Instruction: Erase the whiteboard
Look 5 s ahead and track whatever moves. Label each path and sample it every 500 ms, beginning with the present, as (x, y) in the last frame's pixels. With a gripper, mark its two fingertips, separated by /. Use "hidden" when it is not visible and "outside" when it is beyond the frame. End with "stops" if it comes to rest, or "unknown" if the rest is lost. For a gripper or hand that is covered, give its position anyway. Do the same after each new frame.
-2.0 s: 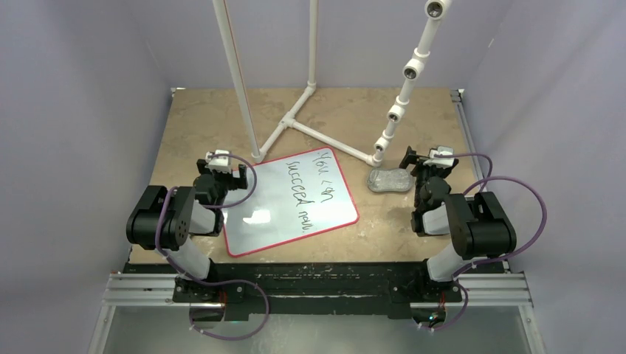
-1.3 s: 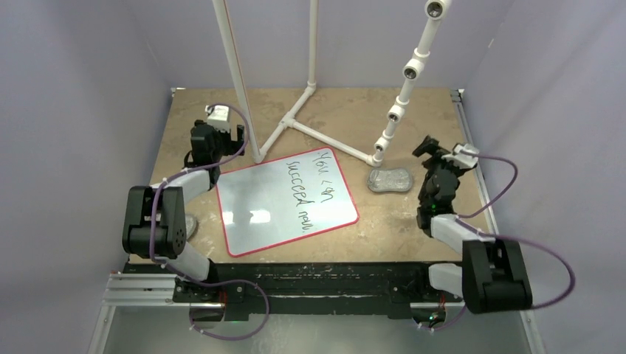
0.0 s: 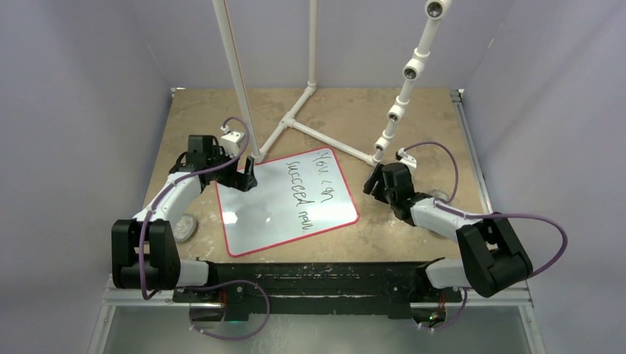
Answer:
grey sponge eraser: hidden hidden (391, 180) (362, 183) (326, 187) (270, 192) (265, 199) (264, 189) (264, 181) (273, 182) (290, 189)
robot's left gripper: (234, 174)/(257, 182) (235, 174)/(257, 183) (234, 173)/(257, 183) (236, 172)/(258, 182) (252, 163)/(270, 183) (252, 171)/(268, 198) (255, 174)/(268, 195) (261, 181)/(266, 190) (257, 177)/(258, 179) (251, 175)/(251, 177) (250, 174)/(253, 181)
robot's right gripper: (366, 184)/(382, 190) (369, 176)/(379, 181) (365, 182)/(371, 185) (366, 177)/(366, 177) (312, 181)/(312, 181) (262, 178)/(262, 178) (257, 180)/(257, 180) (258, 176)/(258, 176) (253, 183)/(269, 185) (243, 179)/(260, 182) (254, 176)/(254, 176)

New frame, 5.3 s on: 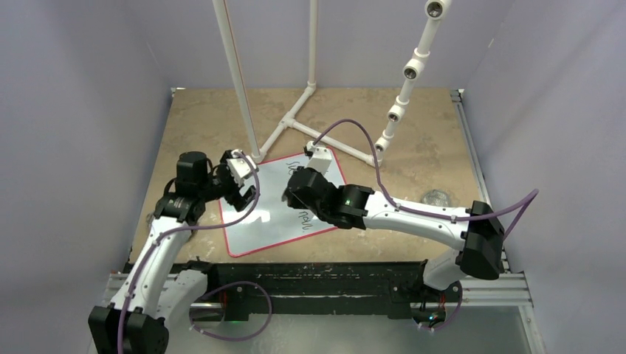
red-framed whiteboard: (284, 199) (284, 199) (284, 199) (284, 199) (284, 200) (287, 203) (287, 203) (287, 204) (288, 210) (289, 215) (290, 220)
grey sponge eraser: (301, 194) (323, 193) (325, 181) (322, 184) (330, 197) (339, 208) (341, 216) (338, 225) (338, 234) (338, 243) (338, 250)
robot's left gripper: (245, 171)/(260, 193) (228, 181)/(246, 198) (223, 192)/(239, 210) (228, 191)/(242, 209) (245, 184)/(257, 203) (285, 144)/(296, 158) (301, 142)/(312, 156) (321, 159)/(328, 173) (307, 137)/(315, 147) (313, 143)/(320, 155) (325, 159)/(332, 173)
robot's right gripper: (288, 189)/(288, 189) (319, 197)/(319, 197) (307, 182)/(307, 182) (299, 182)/(299, 182) (315, 204)/(315, 204) (321, 211)/(321, 211) (326, 223)/(326, 223) (319, 232)/(319, 232) (316, 236)/(316, 236) (314, 238)/(314, 238) (318, 245)/(318, 245)

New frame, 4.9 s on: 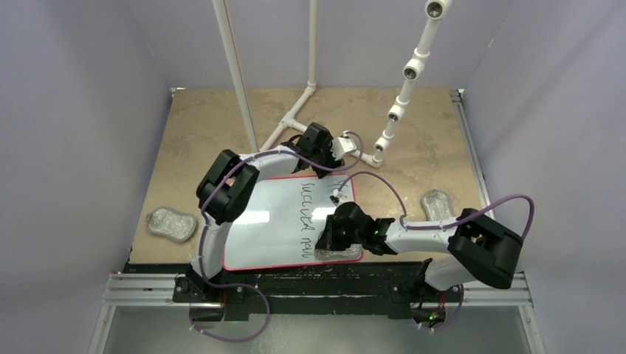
grey sponge eraser: (338, 250) (336, 249) (340, 236) (325, 228) (312, 222) (307, 217) (329, 214) (337, 208) (337, 202) (315, 198) (317, 190)
robot's left gripper: (326, 159)/(332, 173) (277, 136)/(290, 152) (224, 187)/(234, 194) (224, 191)/(227, 194) (226, 187)/(227, 188) stops
robot's right gripper: (317, 245)/(317, 245) (314, 243)/(314, 243) (319, 230)/(319, 230) (321, 229)/(321, 229) (289, 222)/(289, 222) (304, 223)/(304, 223) (306, 208)/(306, 208) (284, 203)/(284, 203) (322, 194)/(322, 194) (283, 188)/(283, 188) (321, 188)/(321, 188)

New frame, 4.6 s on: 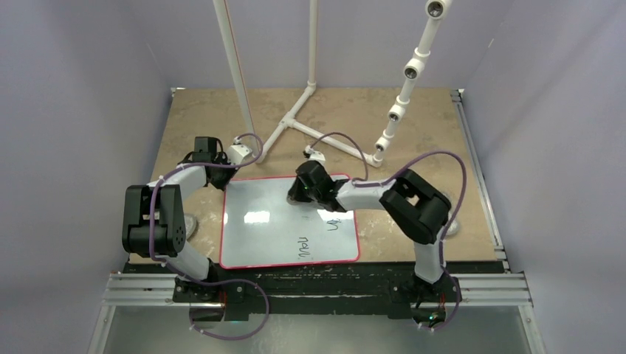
grey sponge eraser: (308, 198) (320, 188) (328, 195) (335, 187) (354, 198) (337, 193) (362, 192) (345, 200) (342, 184) (331, 186) (330, 184)
robot's right gripper: (293, 192)/(293, 192) (308, 184)/(308, 184) (325, 189)/(325, 189) (309, 179)/(309, 179) (345, 185)/(345, 185) (328, 184)/(328, 184) (347, 181)/(347, 181) (329, 190)/(329, 190) (333, 177)/(333, 177) (318, 176)/(318, 176) (327, 172)/(327, 172)

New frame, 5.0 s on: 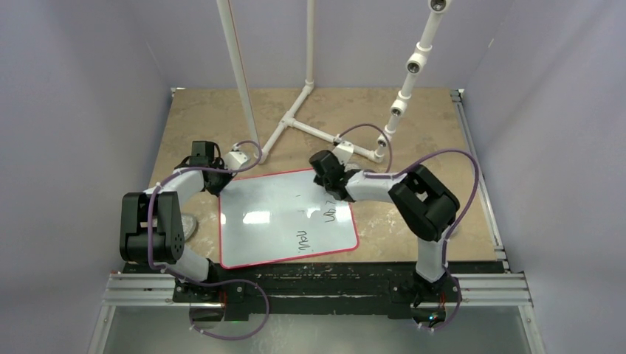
grey sponge eraser: (330, 184) (351, 221) (312, 218) (324, 210) (338, 203) (330, 202) (306, 206) (291, 210) (292, 211) (280, 198) (265, 192)
robot's right gripper: (321, 175)/(321, 175) (336, 215)/(336, 215) (295, 215)/(295, 215) (320, 211)/(320, 211) (340, 198)/(340, 198) (299, 197)/(299, 197) (317, 192)/(317, 192) (307, 205)/(307, 205) (273, 203)/(273, 203) (293, 198)/(293, 198) (247, 191)/(247, 191)

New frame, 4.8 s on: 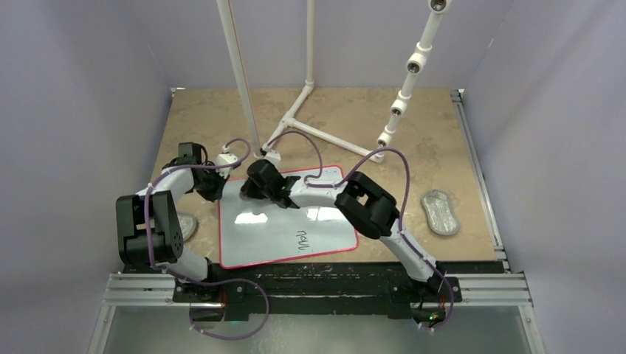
grey sponge eraser: (260, 191) (275, 194) (256, 186) (249, 185) (279, 202) (314, 222) (336, 237) (335, 244) (331, 243) stops
robot's left gripper: (220, 198)/(221, 199) (211, 204)/(212, 204) (212, 206)/(212, 206) (214, 206)/(214, 207) (223, 210)/(224, 211) (233, 210)/(235, 212) (233, 211)/(234, 211) (231, 204)/(232, 205) stops
robot's right gripper: (244, 190)/(244, 190) (260, 187)/(260, 187) (237, 181)/(237, 181) (229, 184)/(229, 184) (261, 196)/(261, 196) (310, 228)/(310, 228) (297, 244)/(297, 244) (327, 252)/(327, 252) (307, 247)/(307, 247) (303, 247)/(303, 247) (326, 252)/(326, 252)

